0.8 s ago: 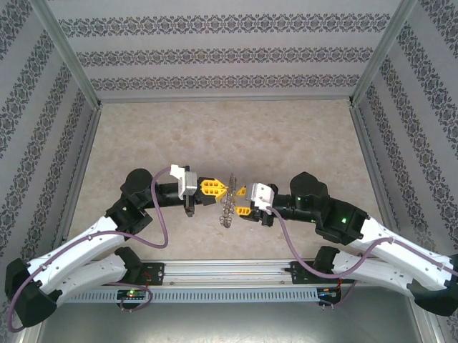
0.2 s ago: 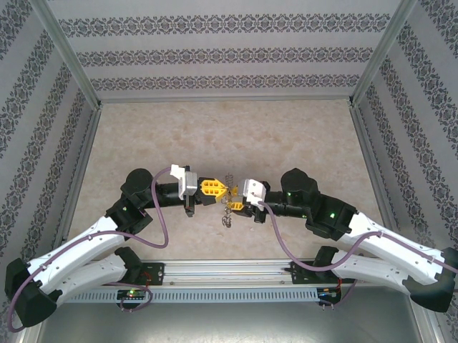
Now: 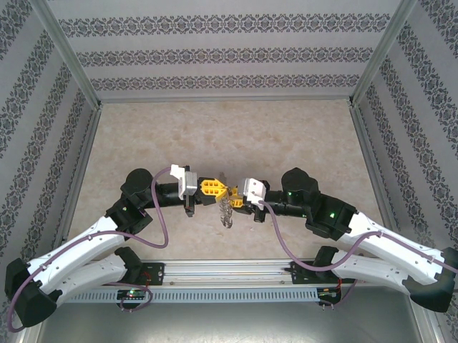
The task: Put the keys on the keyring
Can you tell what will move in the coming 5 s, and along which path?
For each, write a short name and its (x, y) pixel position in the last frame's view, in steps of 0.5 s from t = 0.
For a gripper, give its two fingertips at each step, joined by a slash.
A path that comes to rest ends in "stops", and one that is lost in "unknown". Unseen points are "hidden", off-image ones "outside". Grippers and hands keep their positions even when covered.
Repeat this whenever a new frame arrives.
grey metal disc with keyrings: (225, 200) (227, 202) (226, 205) (226, 199) (230, 199) (223, 183) (214, 172) (213, 177) (221, 189) stops
yellow-headed key: (232, 191) (233, 191) (237, 189) (234, 186) (233, 183) (224, 167) (216, 159) (221, 174) (238, 197) stops
robot's left gripper: (226, 189)/(226, 190) (224, 190)/(224, 190) (224, 190)/(224, 191) (226, 188)/(226, 189) (224, 182)/(226, 191) (206, 176)/(213, 184) (189, 172)/(198, 179) (191, 173)/(201, 181) (195, 174)/(204, 182) (196, 171)/(208, 182) (175, 161)/(199, 171)
robot's right gripper: (227, 201)/(228, 197) (231, 196)/(231, 196) (237, 190)/(237, 190) (237, 188)/(237, 188) (236, 186)/(236, 186) (235, 173)/(235, 173) (212, 163)/(212, 163) (227, 184)/(227, 184) (241, 203)/(241, 203) (248, 204)/(254, 201) (258, 175)/(282, 166)

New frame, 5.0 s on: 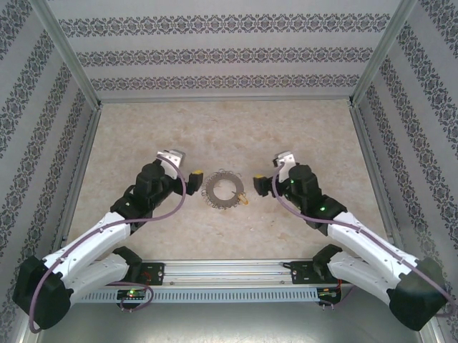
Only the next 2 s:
robot's left gripper: (175, 161)/(200, 171) (135, 163)/(162, 160) (121, 160)/(148, 156) (131, 161)/(157, 160) (135, 163)/(159, 163)
robot's right gripper: (257, 176)/(281, 167) (299, 169)/(325, 170) (297, 157)/(321, 158) stops

